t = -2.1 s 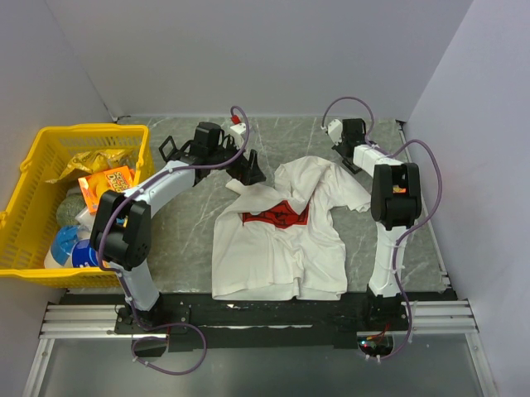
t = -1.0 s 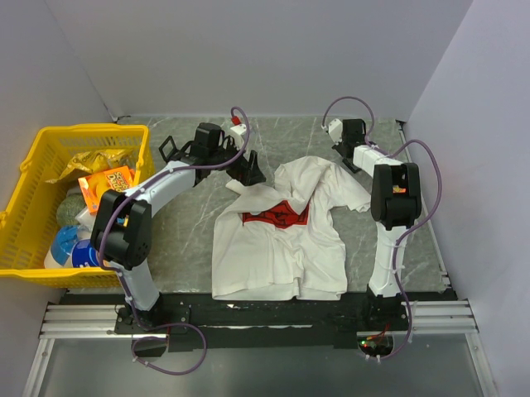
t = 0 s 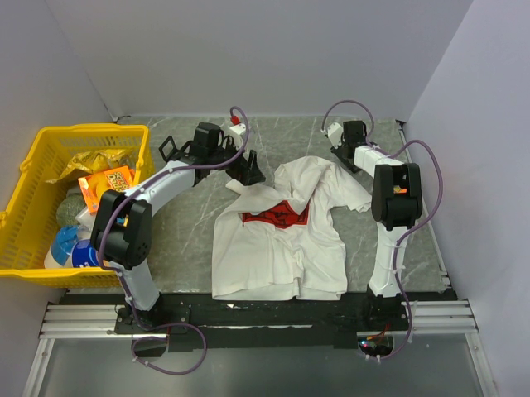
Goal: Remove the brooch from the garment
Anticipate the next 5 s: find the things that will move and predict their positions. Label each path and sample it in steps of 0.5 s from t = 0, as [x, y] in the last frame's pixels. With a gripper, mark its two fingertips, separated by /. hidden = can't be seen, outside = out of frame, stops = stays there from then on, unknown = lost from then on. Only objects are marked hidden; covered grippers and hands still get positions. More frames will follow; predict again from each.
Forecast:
robot's left gripper: [251, 167]/[265, 179] [250, 167]/[265, 178] [247, 169]/[260, 183] [239, 190]/[250, 211] [247, 193]/[258, 216] [249, 201]/[259, 222] [250, 204]/[257, 216] [251, 202]/[257, 212] [252, 196]/[258, 208] [252, 194]/[259, 210] [248, 196]/[258, 214]
robot's right gripper: [351, 163]/[357, 158] [350, 166]/[358, 159] [343, 151]/[362, 132] [329, 166]/[348, 145] [324, 175]/[342, 154] [323, 176]/[341, 154] [323, 177]/[341, 156] [315, 185]/[329, 162] [309, 207]/[312, 179] [306, 210]/[307, 182] [306, 210]/[307, 183]

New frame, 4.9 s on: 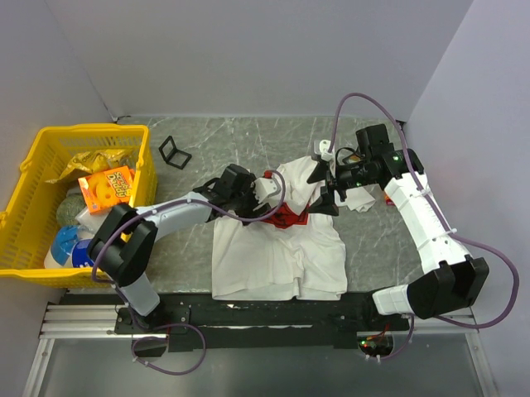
robot's left gripper: [249, 197]/[258, 216] [248, 197]/[258, 215] [247, 202]/[256, 219] [248, 203]/[255, 217] [250, 199]/[258, 212] [252, 203]/[255, 208] [254, 196]/[254, 196] stops
robot's right gripper: [306, 210]/[307, 183] [306, 210]/[307, 182] [306, 209]/[307, 182] [306, 209]/[307, 182] [306, 209]/[308, 182] [306, 209]/[308, 182] [299, 210]/[298, 183] [287, 215]/[282, 194] [276, 223]/[271, 206] [268, 216]/[266, 206] [264, 205]/[264, 198]

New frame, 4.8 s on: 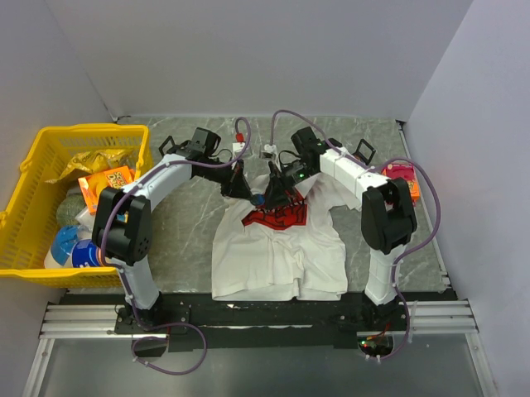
robot's left gripper: [254, 198]/[254, 198] [253, 200]/[253, 200] [254, 196]/[255, 201] [244, 168]/[250, 182] [231, 172]/[240, 192] [229, 157]/[238, 183] [229, 149]/[235, 178] [243, 175]/[240, 200] [258, 179]/[255, 201] [257, 188]/[253, 205] [259, 192]/[253, 204]
robot's right gripper: [265, 208]/[265, 199] [262, 200]/[262, 200] [260, 200]/[260, 200] [258, 201]/[258, 201] [264, 194]/[264, 194] [268, 195]/[268, 195] [267, 196]/[267, 196] stops

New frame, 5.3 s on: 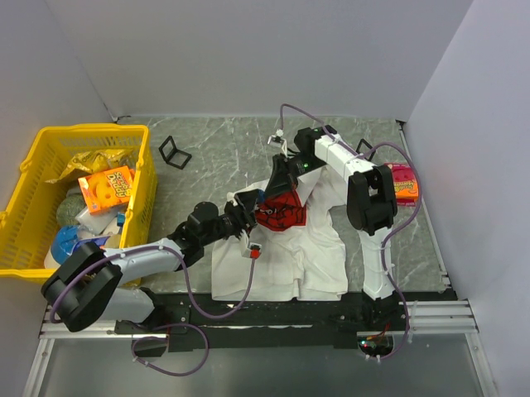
round blue brooch: [258, 196] [258, 197] [258, 197] [258, 198] [258, 198] hidden hidden hidden [268, 213] stops
robot's left gripper: [259, 192]/[255, 200] [257, 198]/[256, 200] [258, 200]/[257, 201] [260, 197]/[260, 197] [250, 206]/[250, 206] [252, 218]/[252, 218] [258, 212]/[258, 212] [262, 206]/[262, 206] [267, 210]/[267, 210] stops
robot's right gripper: [263, 197]/[263, 197] [263, 198]/[263, 198] [264, 199]/[263, 197] [270, 196]/[268, 192] [286, 185]/[285, 180] [293, 194]/[294, 187] [295, 199]/[299, 188] [288, 206]/[290, 193] [277, 203]/[278, 192] [273, 211]/[274, 205] [272, 217]/[272, 211]

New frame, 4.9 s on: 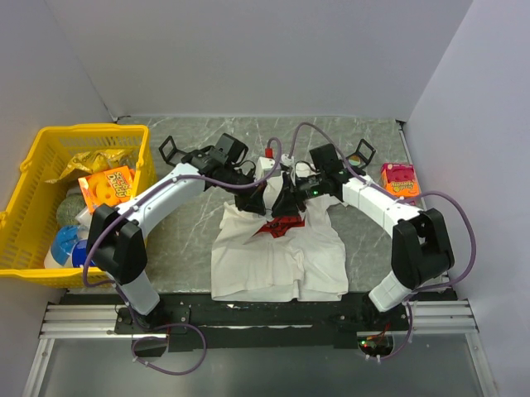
round blue brooch: [270, 215] [269, 214] [268, 214] [267, 214] [265, 214] [264, 214] [263, 209] [263, 206] [264, 205] [264, 205] [263, 210]
robot's left gripper: [266, 213]/[266, 213] [265, 212]/[265, 212] [265, 213]/[265, 213] [265, 212]/[265, 212] [263, 211]/[264, 215] [259, 205]/[260, 210] [253, 199]/[256, 207] [254, 200]/[256, 206] [259, 205]/[261, 209] [260, 207]/[261, 208] [259, 211]/[259, 212]

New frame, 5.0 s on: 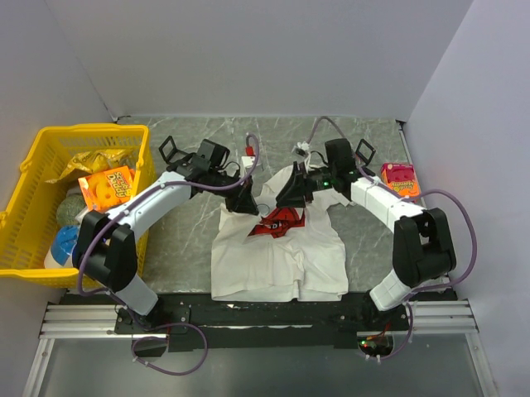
round blue brooch: [263, 210] [267, 217] [267, 217] [267, 217] [267, 217] [267, 216] [269, 213] [275, 212] stops
robot's left gripper: [259, 212]/[259, 213] [262, 218]/[262, 219] [262, 219]/[262, 219] [261, 218]/[261, 219] [262, 216]/[262, 221] [261, 213]/[263, 219] [262, 197]/[264, 206] [268, 199]/[270, 209] [271, 201]/[273, 212] [275, 206]/[277, 217] [275, 207]/[276, 214]
robot's right gripper: [276, 205]/[275, 199] [268, 208]/[268, 197] [261, 212]/[261, 207] [261, 211]/[261, 211] [262, 211]/[262, 211] [263, 210]/[263, 210] [266, 207]/[266, 207] [270, 207]/[270, 207] stops

